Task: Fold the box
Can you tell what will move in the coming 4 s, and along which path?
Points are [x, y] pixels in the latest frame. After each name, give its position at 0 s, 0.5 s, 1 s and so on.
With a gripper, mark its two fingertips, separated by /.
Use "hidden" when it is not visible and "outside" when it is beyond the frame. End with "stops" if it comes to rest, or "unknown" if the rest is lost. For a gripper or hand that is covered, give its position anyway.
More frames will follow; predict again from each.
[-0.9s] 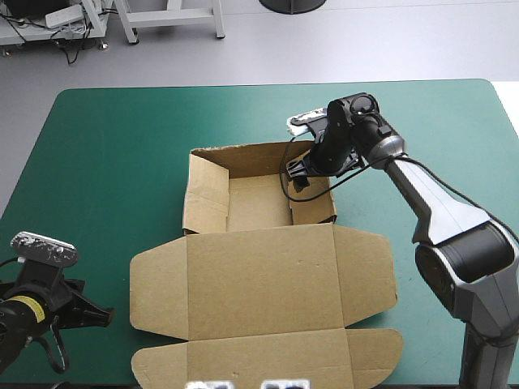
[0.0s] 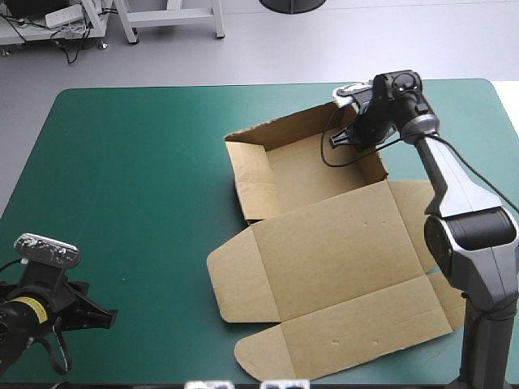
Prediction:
open cardboard box: [328, 239] [376, 224] [424, 208] [454, 202] stops
right gripper: [350, 151]/[379, 146] outside outside outside outside outside outside outside [400, 263]/[434, 246]

